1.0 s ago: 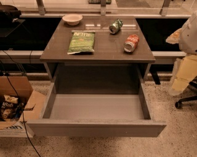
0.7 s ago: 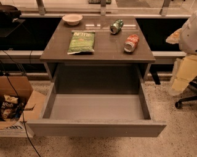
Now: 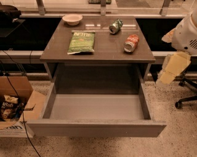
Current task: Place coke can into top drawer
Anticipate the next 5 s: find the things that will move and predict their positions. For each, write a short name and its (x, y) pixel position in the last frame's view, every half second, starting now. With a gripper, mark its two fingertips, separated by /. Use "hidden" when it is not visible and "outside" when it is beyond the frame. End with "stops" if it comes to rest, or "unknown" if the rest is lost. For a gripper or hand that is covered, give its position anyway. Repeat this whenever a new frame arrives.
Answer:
red coke can: (131, 43) (131, 43) (131, 43) (131, 43) (131, 43) (131, 43) (131, 43) (131, 43) (131, 43) (131, 43) (127, 42)
robot gripper: (159, 84)/(162, 40) (151, 77)/(158, 38) (147, 73)/(156, 37) (132, 63)/(146, 32) (123, 55)/(140, 29) (119, 50)/(138, 29) (117, 47)/(138, 30) (118, 46)/(138, 32) (119, 44)/(139, 33) (117, 42)/(136, 33) (117, 42)/(129, 35)

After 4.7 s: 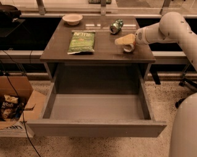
red coke can: (130, 43) (125, 42) (122, 39) (121, 34) (119, 42) (118, 56) (117, 70) (112, 85) (110, 92) (109, 95) (110, 99)
robot gripper: (116, 42)/(135, 33) (117, 42)/(126, 35) (117, 40)/(123, 34) (117, 38)/(123, 30) (118, 47)/(122, 37) (119, 63)/(122, 50) (119, 78)/(121, 63) (114, 91)/(116, 78) (112, 97)/(114, 85) (111, 100)/(113, 89) (111, 103)/(113, 92)

